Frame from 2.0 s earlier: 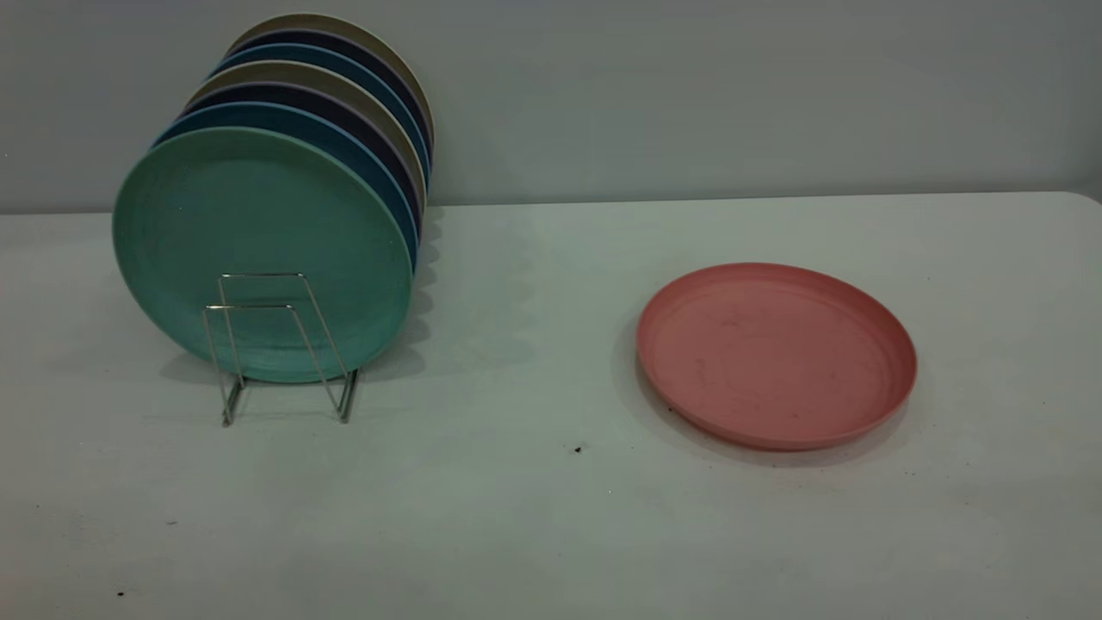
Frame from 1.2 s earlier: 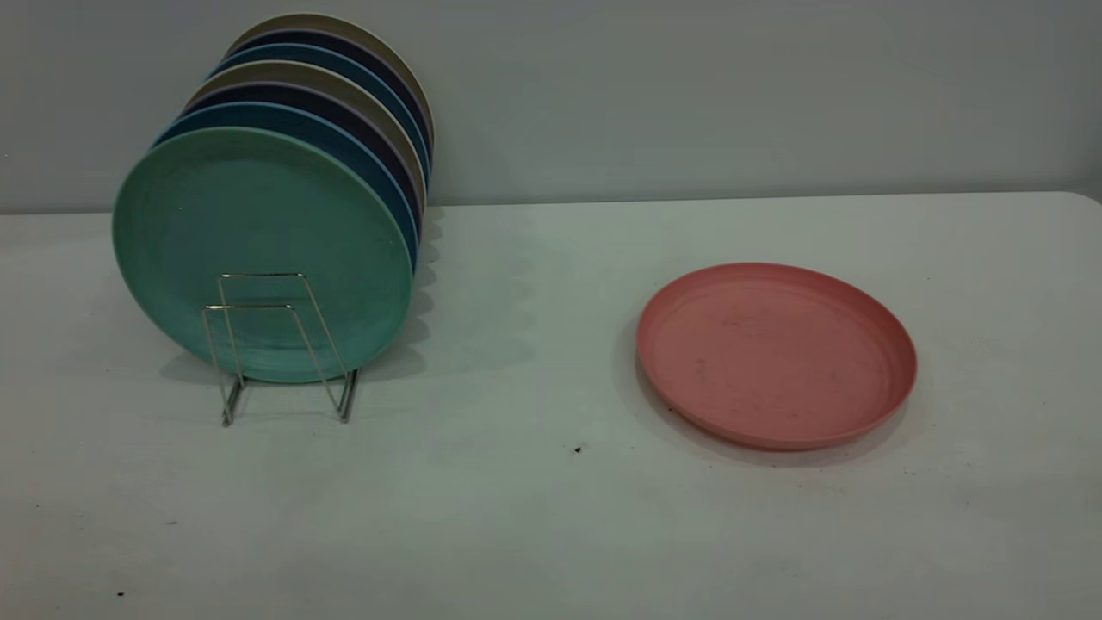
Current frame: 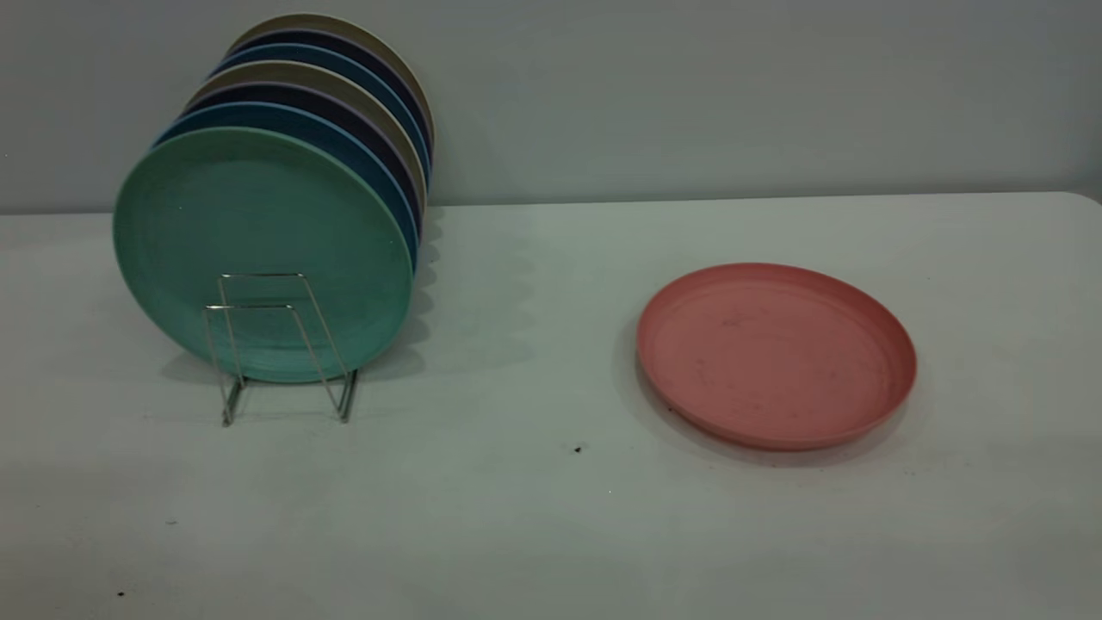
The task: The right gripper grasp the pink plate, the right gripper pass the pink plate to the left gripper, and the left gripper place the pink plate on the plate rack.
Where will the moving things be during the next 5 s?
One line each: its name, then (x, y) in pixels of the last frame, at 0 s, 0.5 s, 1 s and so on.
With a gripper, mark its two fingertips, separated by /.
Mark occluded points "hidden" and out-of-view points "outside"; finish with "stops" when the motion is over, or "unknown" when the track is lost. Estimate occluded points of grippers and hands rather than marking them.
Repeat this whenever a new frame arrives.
pink plate: (777, 356) (777, 356) (777, 356) (777, 356) (777, 356) (751, 370) (702, 365) (663, 322) (623, 279) (564, 226) (390, 59)
robot's left gripper: outside outside outside/(54, 114) (234, 130)/(295, 102) (263, 101)/(320, 68) (263, 101)/(320, 68) (286, 135)/(343, 99) (444, 218)/(502, 189) (498, 224)/(508, 219) (504, 215)/(514, 212) outside
robot's right gripper: outside outside (970, 248)/(1036, 268) (923, 292)/(973, 317) (907, 334)/(947, 363) (846, 366)/(876, 385) (777, 327)/(779, 328) (728, 261)/(729, 262) (709, 245)/(713, 248) outside outside

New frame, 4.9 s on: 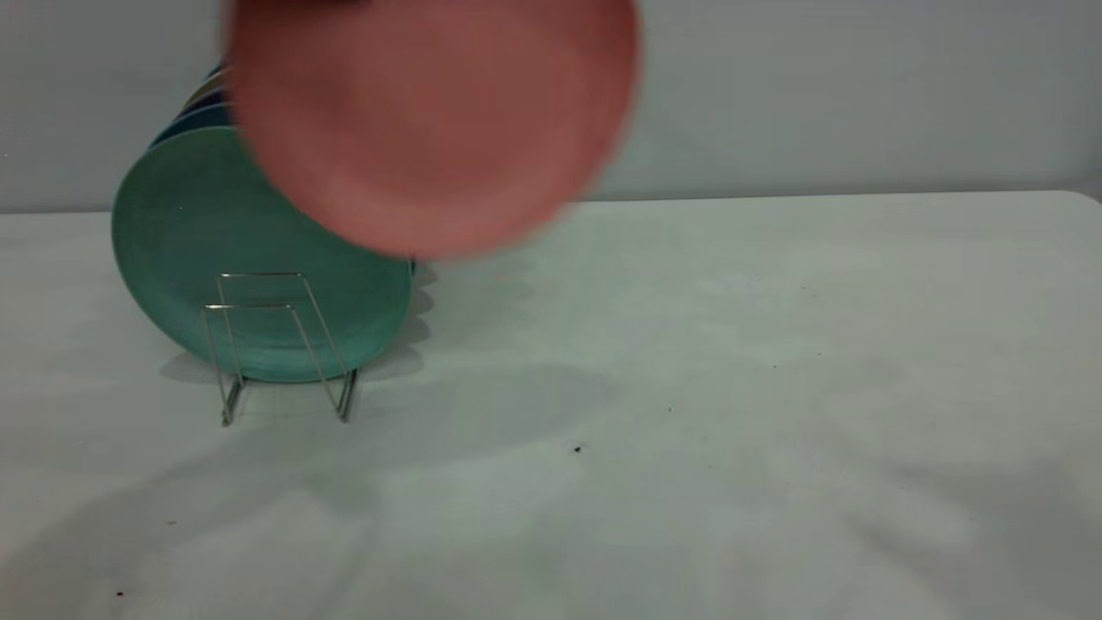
pink plate: (432, 69) (176, 11) (144, 75) (126, 124) (147, 134) (163, 148) (176, 164) (189, 179) (224, 231) (253, 282) (248, 284)
robot's left gripper: outside outside outside (110, 13)/(106, 27) (164, 53)/(161, 66) (148, 9)/(144, 23) (161, 45)/(158, 59) (193, 81)/(190, 94) (198, 76)/(194, 110) (197, 71)/(196, 119) outside

